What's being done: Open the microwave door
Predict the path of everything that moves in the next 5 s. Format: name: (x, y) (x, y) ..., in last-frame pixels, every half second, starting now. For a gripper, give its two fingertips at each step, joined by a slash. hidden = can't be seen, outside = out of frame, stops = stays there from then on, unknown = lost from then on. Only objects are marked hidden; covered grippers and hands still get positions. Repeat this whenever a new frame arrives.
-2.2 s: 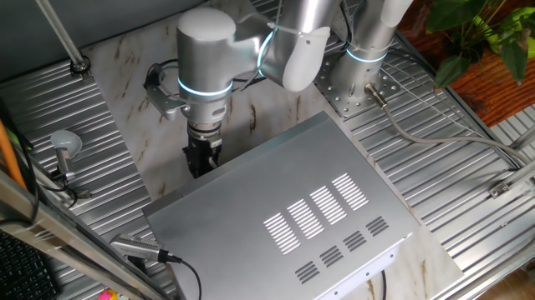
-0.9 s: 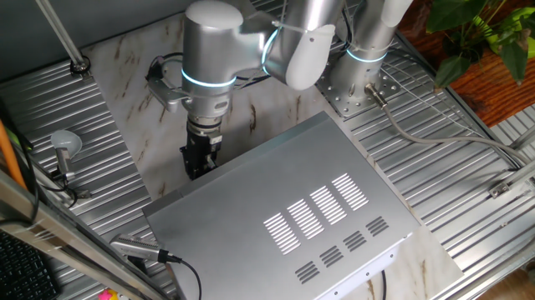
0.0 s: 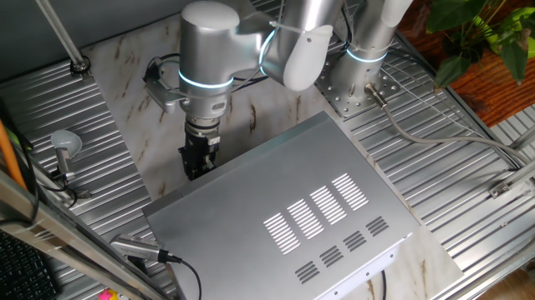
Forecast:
gripper: (200, 194)/(195, 190) (200, 193)/(195, 189) (199, 195)/(195, 190) (198, 196)/(194, 191) (194, 189)/(189, 185) (190, 187)/(185, 182) (194, 189)/(190, 184) (195, 192)/(191, 187) (200, 193)/(196, 189) stops

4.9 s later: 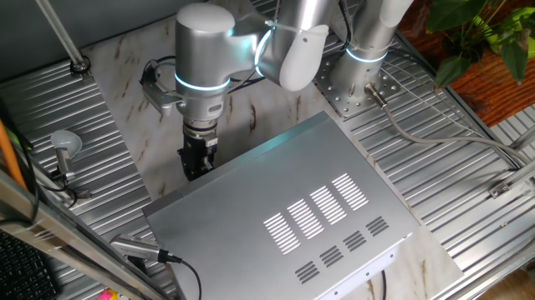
gripper: (199, 196)/(195, 191) (200, 195)/(196, 190) (199, 195)/(195, 190) (199, 194)/(195, 189) (199, 193)/(195, 188) (200, 199)/(196, 194) (196, 196)/(191, 191) (191, 187)/(186, 182) (190, 182)/(185, 178) stops

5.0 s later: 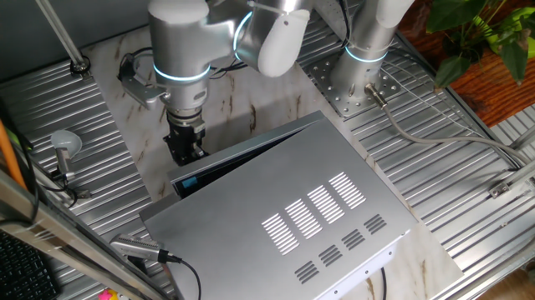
gripper: (191, 178)/(186, 174) (194, 176)/(188, 172) (202, 171)/(196, 167) (199, 163)/(193, 159) (189, 152)/(183, 148) (188, 151)/(183, 146) (186, 148)/(185, 147) (186, 147)/(186, 147) (187, 146)/(186, 145) (199, 130)/(196, 128) (202, 138)/(202, 138)

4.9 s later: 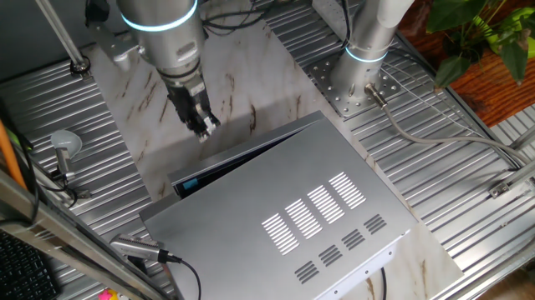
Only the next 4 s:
microwave door: (247, 160) (247, 160) (247, 160) (246, 159) (244, 153) (242, 144) (243, 136) stops
gripper: (202, 135)/(202, 135) (203, 155)/(203, 155) (208, 170)/(208, 170) (203, 174)/(203, 174) (194, 166)/(194, 166) (186, 142)/(186, 142) (192, 123)/(192, 123) (189, 129)/(189, 129) (191, 128)/(191, 128)

